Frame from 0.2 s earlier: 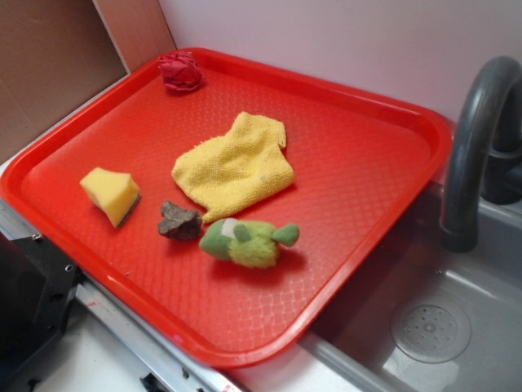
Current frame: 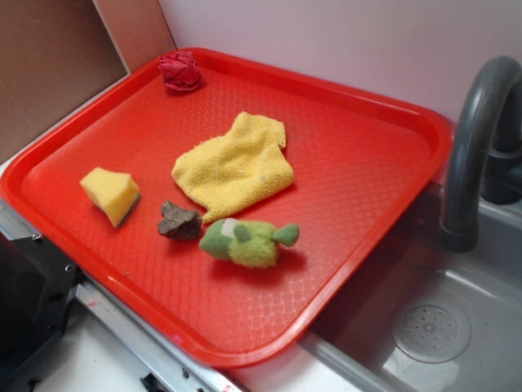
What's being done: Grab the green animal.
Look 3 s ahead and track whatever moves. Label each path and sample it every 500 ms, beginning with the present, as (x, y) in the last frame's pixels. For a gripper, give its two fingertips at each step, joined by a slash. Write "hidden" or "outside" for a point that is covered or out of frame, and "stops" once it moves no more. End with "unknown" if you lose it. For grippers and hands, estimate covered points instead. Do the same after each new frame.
green plush animal: (247, 243) (247, 243) (247, 243) (247, 244) (245, 248) (236, 240) (153, 91)
robot's right gripper: outside (4, 33)/(21, 63) (157, 88)/(148, 136) (216, 170)/(201, 224) (240, 239)/(223, 297) (230, 251)/(222, 294) (146, 123)/(158, 152)

